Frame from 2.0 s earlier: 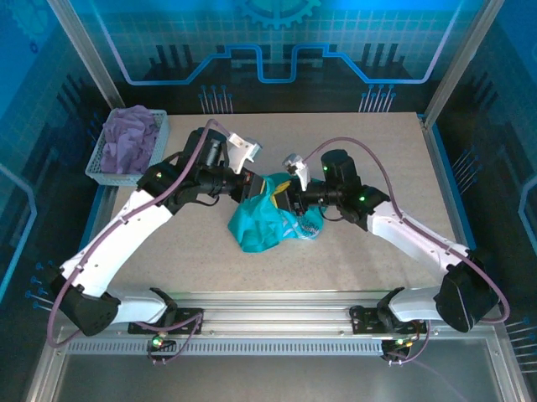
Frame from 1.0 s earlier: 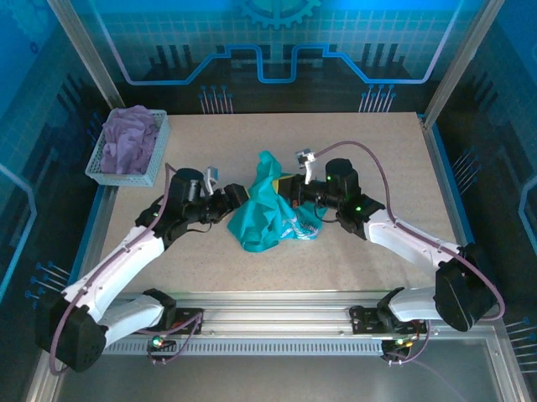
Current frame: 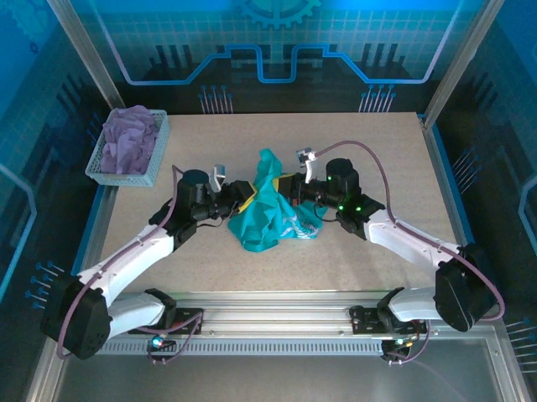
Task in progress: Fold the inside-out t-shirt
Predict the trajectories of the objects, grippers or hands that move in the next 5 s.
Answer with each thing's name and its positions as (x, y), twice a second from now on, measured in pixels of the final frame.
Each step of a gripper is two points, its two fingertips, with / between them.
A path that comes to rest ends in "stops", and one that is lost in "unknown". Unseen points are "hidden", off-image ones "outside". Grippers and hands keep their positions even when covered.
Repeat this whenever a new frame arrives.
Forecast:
teal t-shirt: (273, 206) (273, 206) (273, 206) (270, 209) (263, 211) (263, 203) (265, 181) (267, 207) (270, 213) (267, 213) (263, 212)
robot's left gripper: (252, 197)/(257, 191) (254, 195)/(257, 190) (257, 191)/(257, 190) (234, 179)/(234, 179) (205, 169)/(206, 169) (203, 170)/(203, 170) (159, 125)/(159, 125) (189, 160)/(189, 160) (188, 170)/(189, 170) (190, 170)/(190, 170) (163, 171)/(163, 171)
robot's right gripper: (275, 180)/(275, 180) (275, 180)/(275, 180) (275, 180)/(275, 180) (275, 198)/(280, 195) (294, 183)/(309, 180) (292, 186)/(292, 185) (352, 148)/(352, 148) (319, 210)/(338, 208) (294, 207)/(309, 201) (299, 198)/(302, 197) (288, 183)/(291, 182)

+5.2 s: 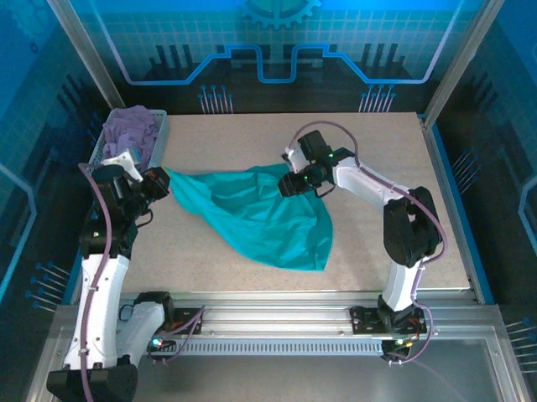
teal t-shirt: (261, 212) (262, 212) (262, 212) (262, 212) (262, 212) (248, 169) (249, 170) (240, 143) (237, 141) (257, 185) (271, 199)
robot's left gripper: (164, 171)/(164, 170) (168, 173)/(168, 173) (168, 172)/(168, 172) (168, 171)/(168, 171) (169, 172)/(169, 171) (116, 126)/(116, 126) (95, 109)/(95, 109) (118, 76)/(119, 76) (39, 87)/(40, 87) (132, 55)/(132, 55) (188, 111)/(199, 103)
robot's right gripper: (282, 191)/(291, 188) (308, 216)/(318, 215) (304, 217)/(314, 216) (307, 212)/(311, 213) (309, 215)/(309, 215) (354, 139)/(354, 139) (380, 133)/(380, 133) (377, 89)/(377, 89) (444, 103)/(444, 103) (399, 88)/(399, 88) (346, 118)/(357, 118)

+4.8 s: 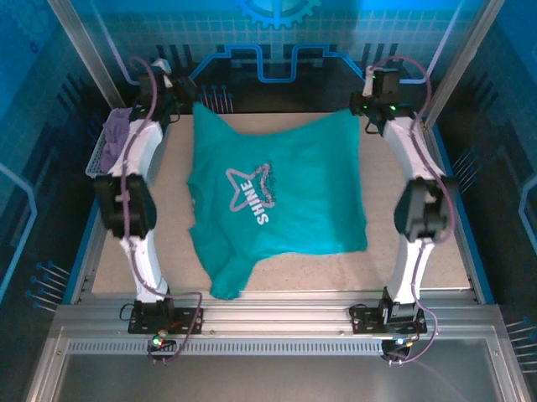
teal t-shirt: (272, 193) (271, 205) (271, 205) (269, 203) stops
robot's left gripper: (182, 88)/(189, 84) (210, 157)/(223, 147) (299, 229)/(313, 239) (294, 241)/(294, 241) (284, 237)/(284, 237) (285, 238)/(286, 238) (285, 238)/(286, 238) (285, 238)/(286, 238) (286, 238)/(286, 239) (276, 228)/(287, 233) (227, 224)/(241, 219)
robot's right gripper: (354, 100)/(360, 100) (350, 176)/(364, 177) (354, 235)/(368, 238) (341, 215)/(341, 215) (334, 213)/(346, 212) (338, 227)/(348, 224) (352, 218)/(358, 217) (346, 223)/(352, 222) (347, 219)/(349, 219) (347, 213)/(347, 213) (360, 200)/(360, 200)

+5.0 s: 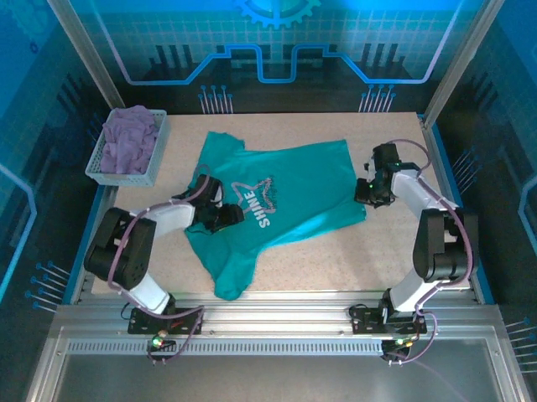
teal t-shirt: (268, 201) (273, 182) (275, 178) (276, 178) (278, 178) (279, 178) (281, 180) (279, 180) stops
robot's left gripper: (227, 224)/(241, 219) (237, 187)/(250, 181) (252, 234)/(267, 237) (255, 244)/(259, 245) (262, 241)/(264, 241) (282, 240)/(284, 241) (304, 241)/(314, 245) (253, 264)/(266, 264) (260, 275)/(270, 276) (266, 267)/(273, 269) (268, 268)/(272, 269)
robot's right gripper: (360, 200)/(360, 200) (369, 182)/(369, 182) (365, 188)/(365, 188) (363, 188)/(363, 188) (362, 188)/(362, 188) (362, 188)/(362, 188) (361, 189)/(361, 189) (353, 196)/(353, 196) stops

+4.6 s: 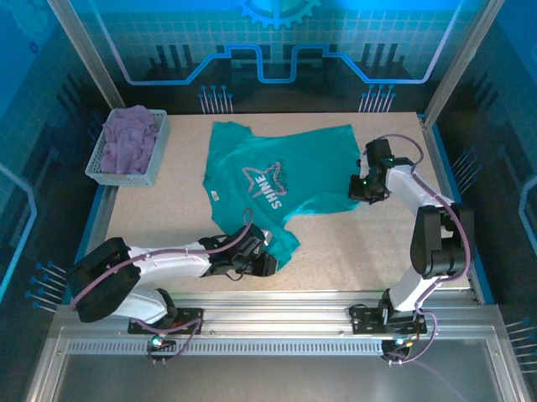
teal t-shirt: (279, 180) (278, 176) (277, 171) (256, 165) (263, 181) (269, 154) (272, 149) (285, 184) (285, 192) stops
robot's left gripper: (266, 266)/(274, 268) (269, 267)/(272, 268) (249, 242)/(249, 242) (121, 136)/(122, 136) (111, 85)/(112, 85) (146, 86)/(147, 86) (79, 118)/(80, 118) (161, 80)/(161, 80) (209, 107)/(223, 106) (224, 174)/(240, 168) (239, 211)/(254, 206)
robot's right gripper: (353, 196)/(353, 196) (353, 197)/(353, 197) (356, 189)/(356, 189) (405, 127)/(405, 127) (416, 116)/(416, 116) (404, 100)/(404, 100) (451, 120)/(451, 120) (418, 102)/(418, 102) (355, 114)/(364, 115) (357, 174)/(371, 176) (382, 222)/(395, 228)

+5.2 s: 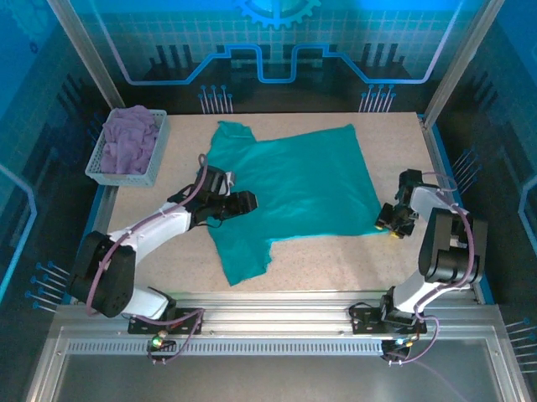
teal t-shirt: (284, 192) (284, 192) (284, 192) (283, 192) (283, 190) (286, 182) (288, 176) (288, 173) (288, 174) (288, 176) (286, 187)
robot's left gripper: (239, 209)/(255, 204) (228, 232)/(245, 228) (217, 283)/(235, 281) (222, 282)/(229, 281) (227, 274)/(227, 274) (216, 219)/(217, 219) (213, 194)/(213, 193) (214, 175)/(216, 174) (209, 192)/(221, 185) (227, 213)/(237, 207) (220, 233)/(230, 226)
robot's right gripper: (380, 227)/(390, 233) (384, 228)/(384, 228) (384, 223)/(384, 223) (384, 223)/(384, 223) (384, 231)/(384, 231) (385, 200)/(385, 200) (374, 184)/(374, 184) (370, 177)/(376, 179) (358, 185)/(368, 188) (363, 198)/(370, 200) (327, 200)/(339, 200)

